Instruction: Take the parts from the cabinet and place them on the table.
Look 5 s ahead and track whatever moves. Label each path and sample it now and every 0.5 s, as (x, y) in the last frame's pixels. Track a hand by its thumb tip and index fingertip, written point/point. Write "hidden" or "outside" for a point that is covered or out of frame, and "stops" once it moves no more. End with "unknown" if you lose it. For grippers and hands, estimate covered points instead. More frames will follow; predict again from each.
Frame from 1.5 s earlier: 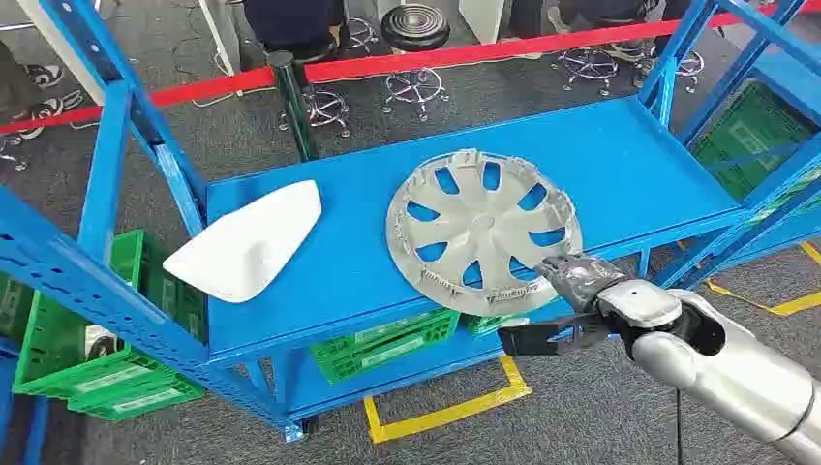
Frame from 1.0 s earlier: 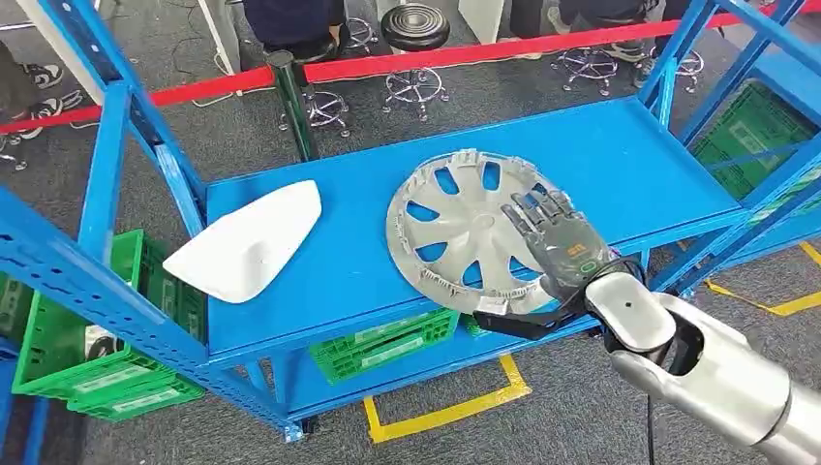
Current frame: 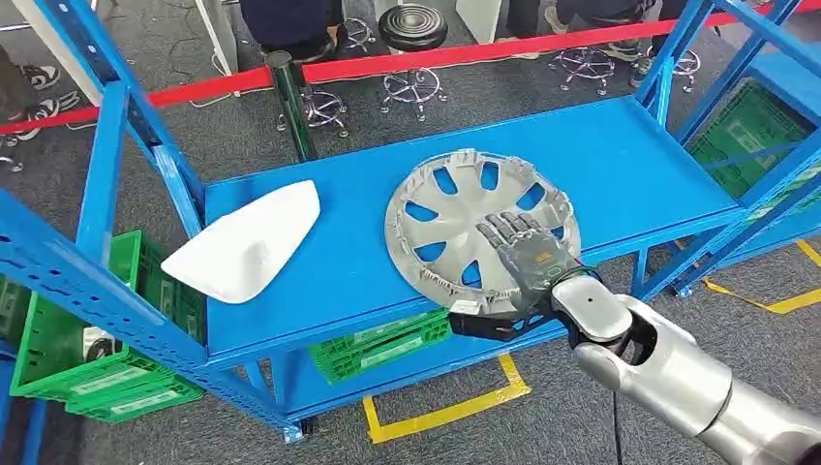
silver hubcap: (484, 232) (484, 232) (484, 232) (484, 229) (503, 221) (509, 217) (508, 216) (540, 199) (631, 136) (679, 182) (686, 219)
right robot hand: (486, 299)/(478, 226) (483, 302)/(474, 237) (479, 304)/(470, 249) (479, 303)/(473, 268) (476, 297)/(473, 268) (473, 294)/(470, 266) (473, 295)/(470, 268) (482, 281)/(491, 252) (509, 250)/(550, 203) (544, 250)/(577, 202) (563, 270)/(592, 231)

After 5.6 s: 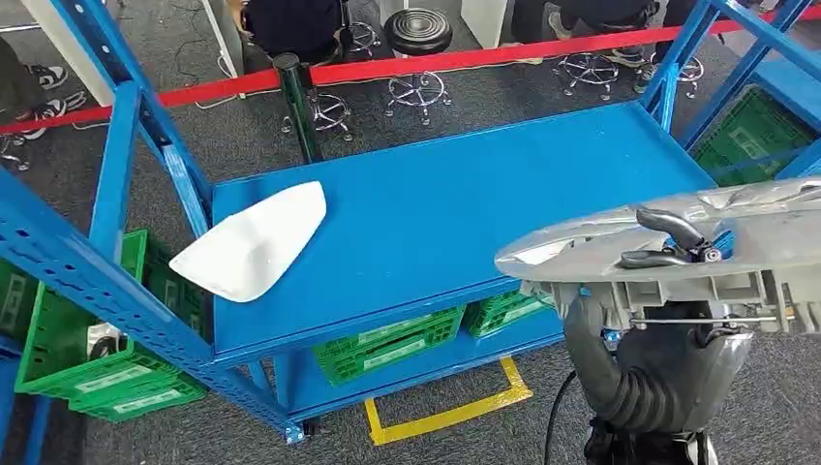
silver hubcap: (684, 250) (680, 256) (678, 252) (681, 249) (682, 252) (694, 262) (686, 253) (690, 249) (682, 243) (672, 241) (662, 236)
right robot hand: (581, 298)/(618, 261) (591, 292)/(630, 254) (596, 284)/(633, 246) (603, 283)/(641, 244) (605, 288)/(645, 249) (619, 293)/(660, 258) (601, 275)/(641, 240) (603, 270)/(642, 235) (589, 265)/(627, 229) (577, 266)/(611, 232) (562, 267)/(594, 231)

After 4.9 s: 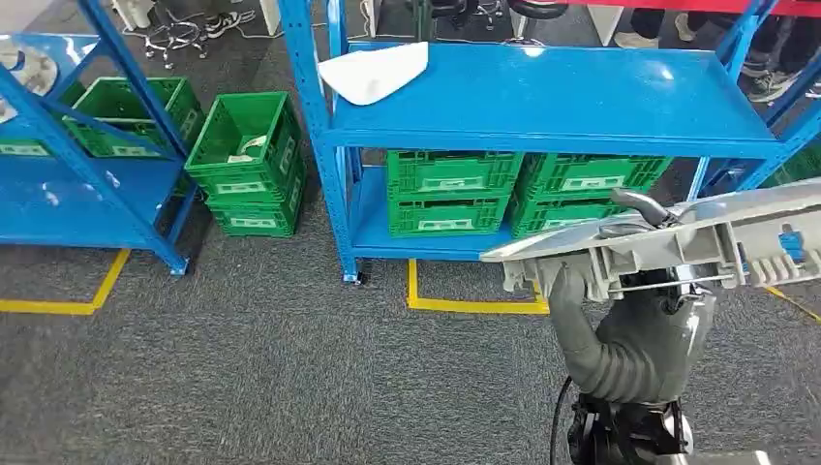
silver hubcap: (666, 238) (645, 231) (622, 225) (616, 230) (612, 234) (614, 230) (619, 229) (634, 224) (631, 217) (648, 231) (648, 231)
right robot hand: (567, 266)/(599, 231) (543, 271)/(572, 231) (509, 280)/(534, 241) (511, 283)/(537, 244) (512, 285)/(539, 245) (508, 283)/(535, 242) (514, 284)/(542, 245) (532, 279)/(562, 240) (523, 280)/(553, 239) (545, 288)/(580, 248) (546, 287)/(581, 246)

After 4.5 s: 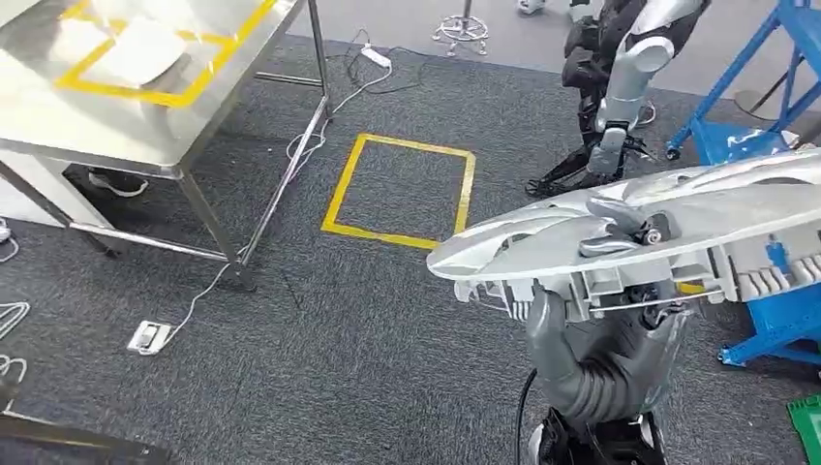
silver hubcap: (648, 231) (648, 231) (648, 231) (644, 270) (643, 295) (632, 289) (644, 295) (627, 271) (645, 281) (622, 270) (641, 280)
right robot hand: (545, 288)/(580, 248) (546, 287)/(581, 246) (547, 286)/(583, 245) (547, 290)/(584, 246) (549, 291)/(587, 245) (535, 284)/(568, 239) (550, 290)/(589, 245) (535, 265)/(571, 222) (558, 277)/(598, 234) (531, 263)/(566, 224) (554, 275)/(593, 232)

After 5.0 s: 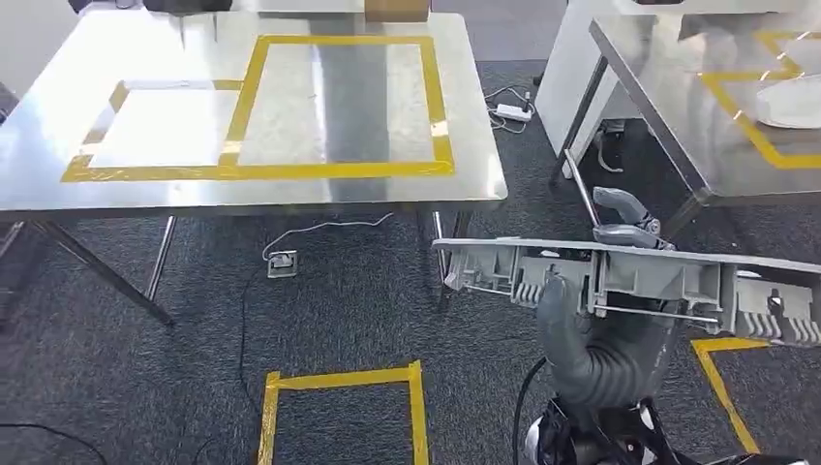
silver hubcap: (641, 280) (635, 277) (630, 273) (626, 272) (625, 273) (624, 273) (623, 273) (622, 272) (628, 274) stops
right robot hand: (554, 275)/(593, 232) (547, 272)/(584, 230) (540, 270)/(576, 227) (536, 269)/(571, 225) (536, 269)/(571, 226) (536, 269)/(570, 226) (535, 269)/(569, 226) (534, 268)/(568, 226) (540, 271)/(575, 228) stops

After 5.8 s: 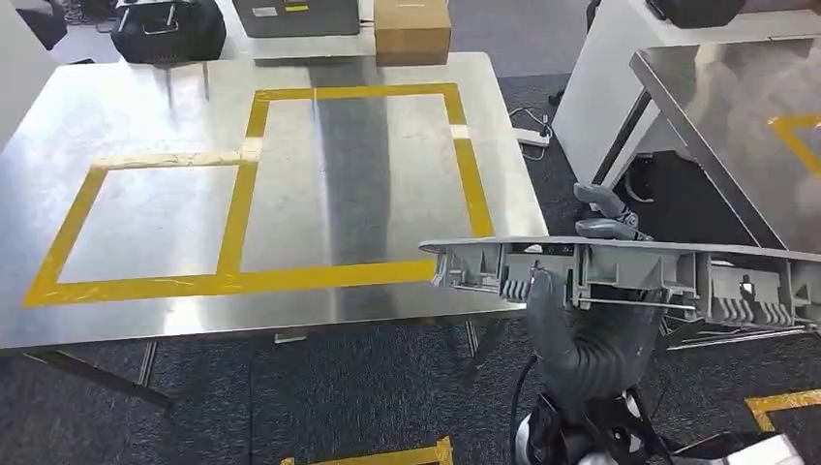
silver hubcap: (626, 274) (509, 168) (414, 101) (358, 110) (363, 152) (375, 169) (385, 183) stops
right robot hand: (541, 270)/(576, 227) (364, 243)/(363, 192) (285, 201)/(291, 148) (304, 198)/(316, 155) (342, 215)/(347, 176) (360, 215)/(365, 174) (386, 227)/(385, 176) (443, 281)/(409, 193) (500, 335)/(433, 210) (558, 360)/(449, 224) (594, 348)/(452, 229)

